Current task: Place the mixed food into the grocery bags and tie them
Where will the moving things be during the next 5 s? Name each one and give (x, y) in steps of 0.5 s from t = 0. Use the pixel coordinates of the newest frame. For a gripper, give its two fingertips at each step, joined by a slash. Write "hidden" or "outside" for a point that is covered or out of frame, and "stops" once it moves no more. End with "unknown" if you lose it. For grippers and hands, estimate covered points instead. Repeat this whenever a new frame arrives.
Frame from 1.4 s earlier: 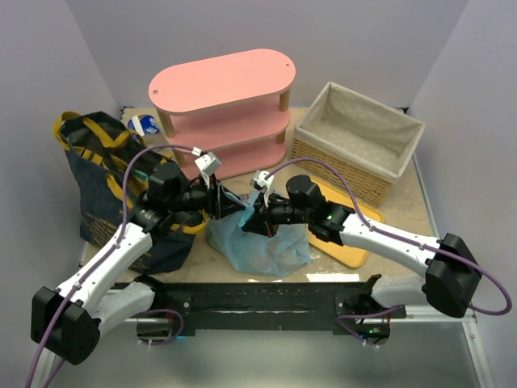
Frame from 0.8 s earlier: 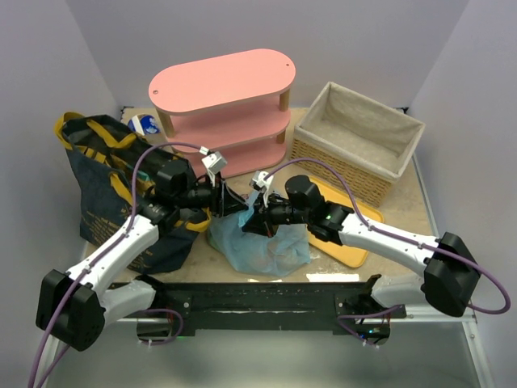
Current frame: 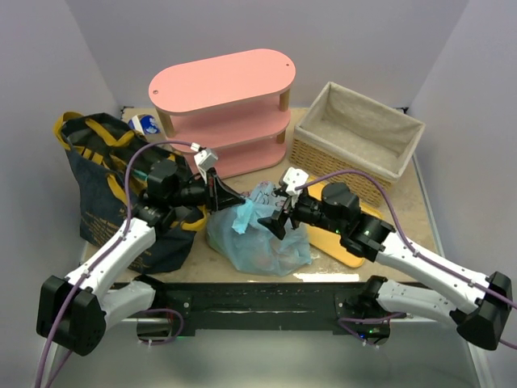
robot's left gripper: (245, 200)/(245, 200) (244, 199)/(244, 199) (244, 199)/(244, 199) (244, 200)/(244, 200) (245, 197)/(245, 197) (248, 192)/(248, 192) stops
robot's right gripper: (258, 220)/(273, 192) (250, 224)/(265, 195) (246, 224)/(258, 202) (257, 203)/(258, 202) (260, 202)/(260, 202) (263, 203)/(264, 202) (245, 203)/(261, 182) (240, 201)/(250, 187) (242, 202)/(253, 191) (248, 200)/(256, 192) (254, 193)/(255, 192)

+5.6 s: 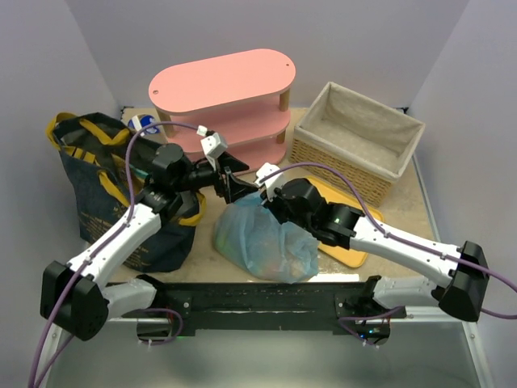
light blue plastic grocery bag: (266, 241) (266, 242) (266, 240) (267, 232) (268, 232) (270, 227) stops
robot's left gripper: (249, 168)/(258, 187) (261, 185)/(266, 204) (264, 201)/(264, 201) (256, 194)/(256, 194) (258, 194)/(258, 194) (256, 192)/(256, 192) (256, 189)/(256, 189) (254, 190)/(254, 190) (255, 192)/(255, 192) (257, 195)/(257, 195) (257, 196)/(257, 196)
robot's right gripper: (267, 201)/(268, 200) (267, 205)/(268, 203) (264, 210)/(273, 198) (270, 209)/(285, 189) (260, 211)/(275, 194) (280, 194)/(282, 193) (277, 199)/(298, 189) (263, 194)/(274, 197) (252, 189)/(259, 201) stops

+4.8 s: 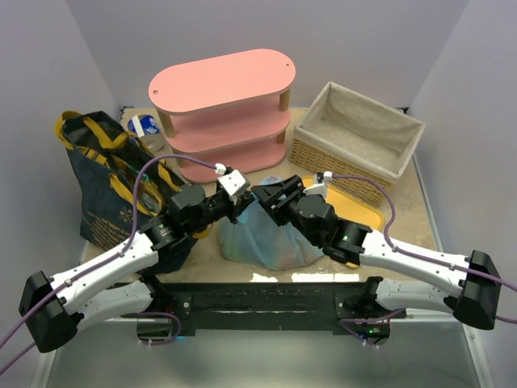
light blue plastic grocery bag: (271, 228) (269, 227) (268, 227) (269, 227) (275, 229) (279, 231) (279, 234) stops
robot's left gripper: (257, 195)/(257, 195) (257, 196)/(257, 196) (258, 197)/(258, 197) (260, 196)/(269, 213) (265, 188)/(274, 208) (275, 217)/(279, 229) (267, 205)/(273, 218) (266, 192)/(272, 200) (271, 193)/(276, 200) (274, 194)/(278, 200) (273, 198)/(277, 204)
robot's right gripper: (253, 187)/(260, 199) (253, 187)/(259, 197) (259, 187)/(260, 189) (274, 190)/(275, 190) (285, 190)/(285, 190) (277, 193)/(278, 193) (277, 194)/(277, 194) (278, 202)/(278, 202) stops

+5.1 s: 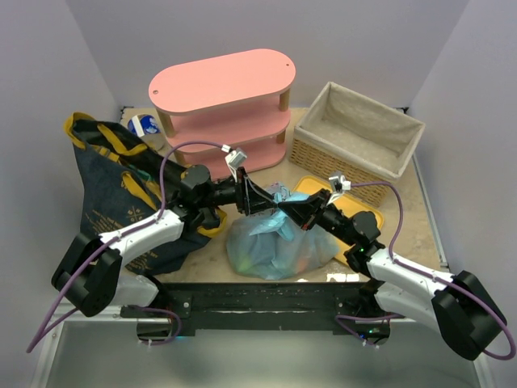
robot's left gripper: (273, 198)/(277, 204) (275, 200)/(277, 203) (276, 202)/(276, 202) (275, 199)/(275, 199) (273, 195)/(273, 195) (270, 190)/(270, 190) (269, 190)/(269, 190) (267, 182)/(267, 182) (262, 171)/(262, 171) (260, 176)/(261, 176) (249, 180)/(266, 185)
robot's right gripper: (279, 203)/(279, 202) (279, 203)/(279, 203) (279, 203)/(279, 203) (279, 209)/(286, 198) (283, 224)/(293, 210) (276, 228)/(285, 216) (267, 227)/(278, 217) (268, 224)/(268, 224) (271, 240)/(271, 240) (272, 251)/(272, 251) (271, 255)/(271, 255)

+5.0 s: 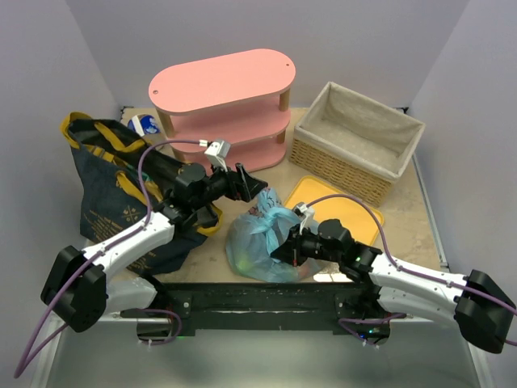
light blue plastic grocery bag: (275, 240) (275, 240) (275, 239) (273, 234) (268, 223) (262, 213) (261, 215) (258, 215) (254, 218) (248, 222) (246, 225)
robot's left gripper: (248, 177)/(266, 183) (261, 193)/(273, 194) (269, 193)/(269, 193) (263, 181)/(263, 181) (242, 165)/(242, 165) (229, 163)/(229, 163) (218, 166)/(218, 166) (211, 166)/(211, 166) (208, 166)/(208, 166) (175, 114)/(204, 120) (98, 121)/(135, 114)
robot's right gripper: (271, 255)/(271, 255) (271, 255)/(271, 255) (271, 255)/(272, 255) (274, 250)/(274, 250) (285, 235)/(285, 235) (295, 229)/(295, 228) (301, 228)/(301, 228) (304, 227)/(304, 227) (304, 228)/(304, 228) (275, 223)/(298, 215) (222, 203)/(246, 188)

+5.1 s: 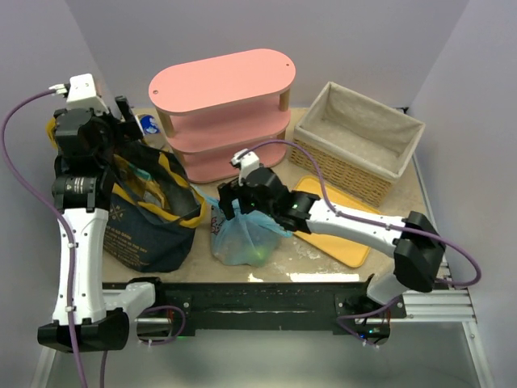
light blue plastic grocery bag: (246, 225) (248, 224) (250, 221) (240, 189) (194, 172) (140, 157) (128, 169) (129, 177) (131, 176) (130, 177) (137, 178)
robot's left gripper: (95, 123)/(132, 115) (68, 176)/(103, 157) (68, 186)/(105, 167) (88, 197)/(123, 182) (121, 189)/(124, 187) (109, 190)/(109, 190) (98, 193)/(99, 193) (99, 191)/(99, 191) (85, 189)/(87, 188) (65, 188)/(75, 182) (66, 154)/(108, 140)
robot's right gripper: (220, 204)/(244, 189) (234, 220)/(257, 204) (249, 212)/(249, 212) (259, 152)/(260, 152) (200, 139)/(201, 138) (133, 126)/(134, 125) (114, 163)/(114, 162) (116, 193)/(124, 164) (117, 157)/(130, 128) (122, 191)/(134, 170) (141, 154)/(160, 120)

